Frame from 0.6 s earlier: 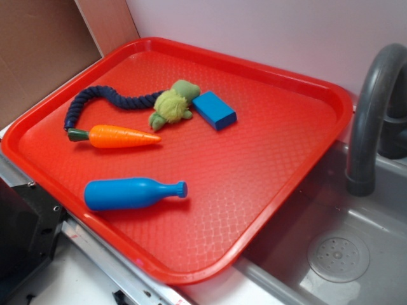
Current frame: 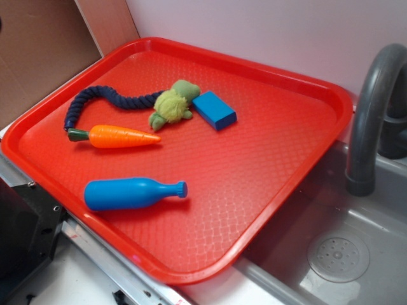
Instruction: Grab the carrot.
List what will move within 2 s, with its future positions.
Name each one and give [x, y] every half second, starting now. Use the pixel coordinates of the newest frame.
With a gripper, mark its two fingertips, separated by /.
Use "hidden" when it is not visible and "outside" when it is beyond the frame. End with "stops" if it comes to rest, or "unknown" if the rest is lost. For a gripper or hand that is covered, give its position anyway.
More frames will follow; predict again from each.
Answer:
robot's right gripper: outside [32, 27]/[37, 52] [79, 47]/[78, 80] [105, 91]/[101, 126] [125, 125]/[118, 160]

